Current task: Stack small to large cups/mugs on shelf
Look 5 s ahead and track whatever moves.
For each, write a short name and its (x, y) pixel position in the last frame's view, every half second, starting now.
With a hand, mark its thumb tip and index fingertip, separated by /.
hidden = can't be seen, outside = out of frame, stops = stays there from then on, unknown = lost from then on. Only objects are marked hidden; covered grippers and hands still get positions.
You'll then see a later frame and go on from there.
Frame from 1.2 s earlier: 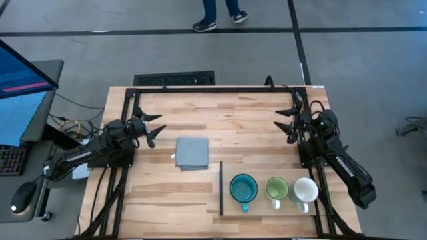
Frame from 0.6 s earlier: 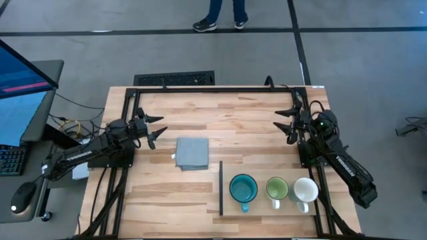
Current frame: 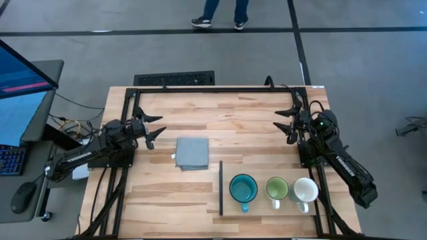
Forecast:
hand on the left: outside outside outside outside outside outside outside outside (0, 223)/(3, 211) (2, 218)/(7, 206) (5, 208)/(13, 197)

